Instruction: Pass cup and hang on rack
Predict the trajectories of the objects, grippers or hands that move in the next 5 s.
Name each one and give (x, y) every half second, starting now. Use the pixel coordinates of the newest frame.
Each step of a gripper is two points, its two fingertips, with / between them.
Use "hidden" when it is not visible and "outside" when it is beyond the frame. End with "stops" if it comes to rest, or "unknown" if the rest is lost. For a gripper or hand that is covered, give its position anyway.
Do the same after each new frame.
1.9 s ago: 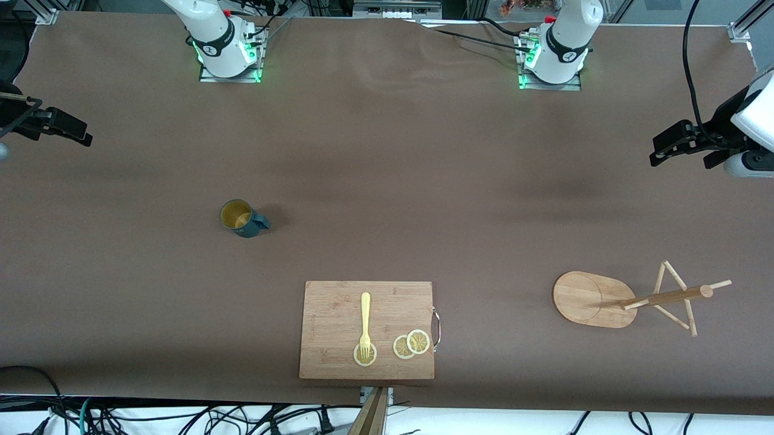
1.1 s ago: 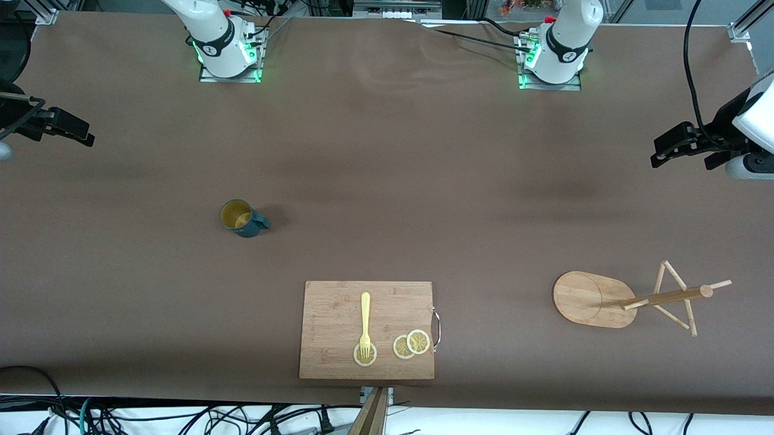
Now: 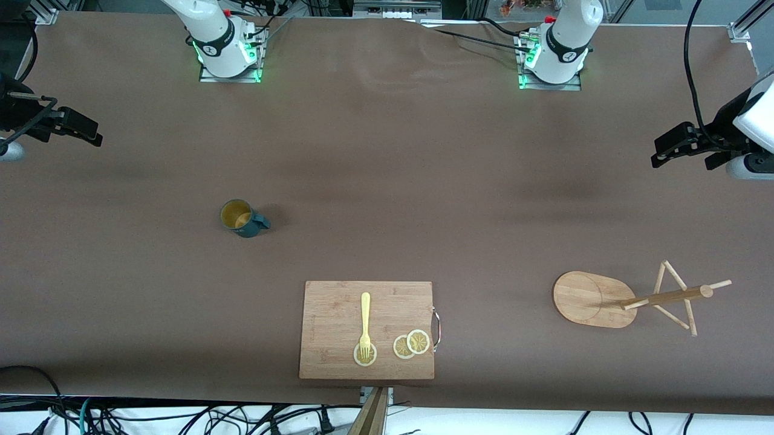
teal cup with yellow interior: (243, 219) (243, 219) (243, 219) (243, 219) (243, 219) (243, 219) (243, 216) (243, 214) (317, 209) (411, 200) (422, 198)
robot's right gripper: (50, 138)/(98, 142) (62, 139)/(110, 141) (123, 173)/(165, 172) (175, 200)/(211, 206) (204, 202)/(234, 212) (219, 207)/(236, 214) (227, 211)/(228, 212) (221, 208)/(223, 209) (292, 206)/(293, 207) (388, 199)/(390, 199) (416, 186)/(418, 186)

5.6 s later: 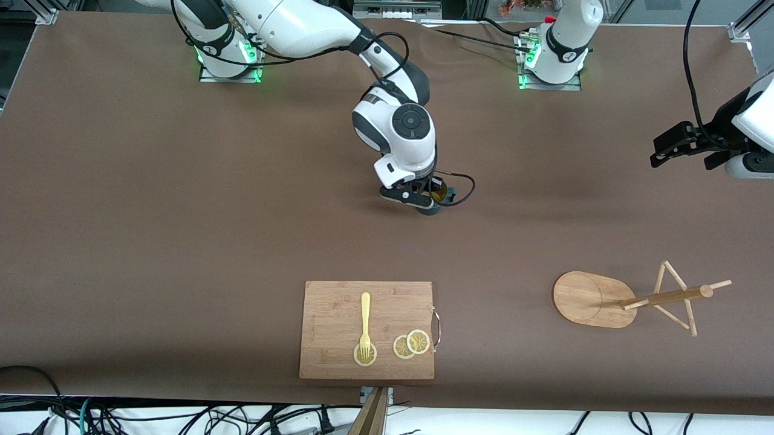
robot's left gripper: (654, 161)/(704, 163) (656, 162)/(706, 163) (629, 164)/(675, 168) (590, 200)/(629, 203) (548, 215)/(579, 226) (524, 202)/(545, 225) (508, 194)/(517, 224) (488, 185)/(490, 215) (460, 176)/(461, 206) (452, 177)/(453, 208) (445, 181)/(447, 210)
robot's right gripper: (415, 189)/(420, 191) (401, 173)/(430, 181) (311, 158)/(350, 172) (173, 166)/(221, 176) (80, 172)/(128, 174) (70, 153)/(115, 154) (58, 147)/(105, 148) (70, 147)/(114, 147) (76, 148)/(119, 148) stops

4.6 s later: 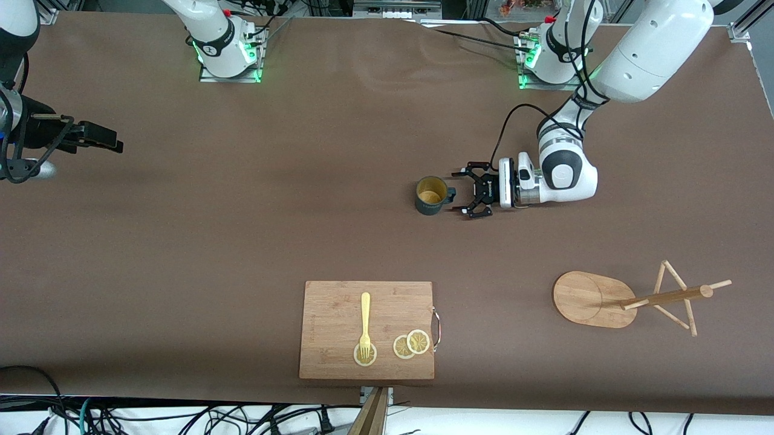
teal cup with yellow interior: (433, 196) (432, 197) (431, 199) (482, 221) (533, 225) (569, 205) (603, 202) (624, 212) (642, 224) (656, 245) (663, 259)
robot's left gripper: (452, 177)/(452, 208) (444, 185)/(445, 209) (444, 198)/(444, 205) (492, 217)/(494, 225) (544, 217)/(546, 224) (578, 195)/(577, 203) (614, 188)/(610, 193) (641, 200)/(634, 201) (659, 209)/(652, 208) (677, 232)/(669, 232) (687, 254)/(679, 253)

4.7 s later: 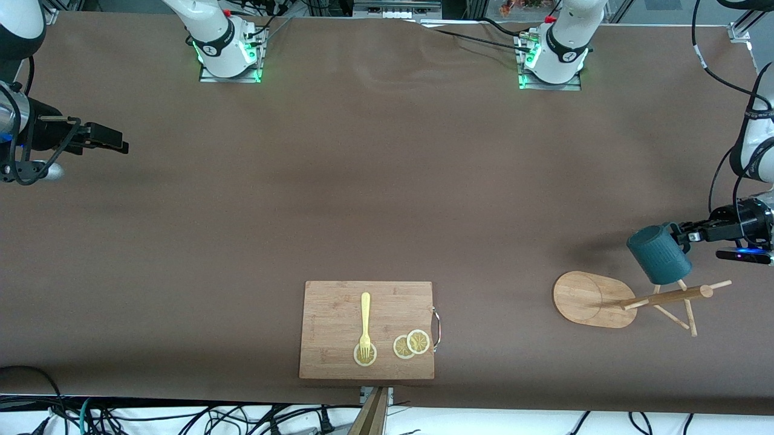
teal cup with yellow interior: (660, 254) (664, 262) (666, 269) (660, 269) stops
robot's left gripper: (677, 241)/(669, 240) (686, 256)/(678, 256) (683, 259)/(675, 258) (697, 264)/(677, 263) (711, 255)/(684, 257) (709, 234)/(702, 246) (761, 209)/outside outside (705, 132)/(765, 148) (681, 144)/(737, 147) (669, 138)/(723, 139)

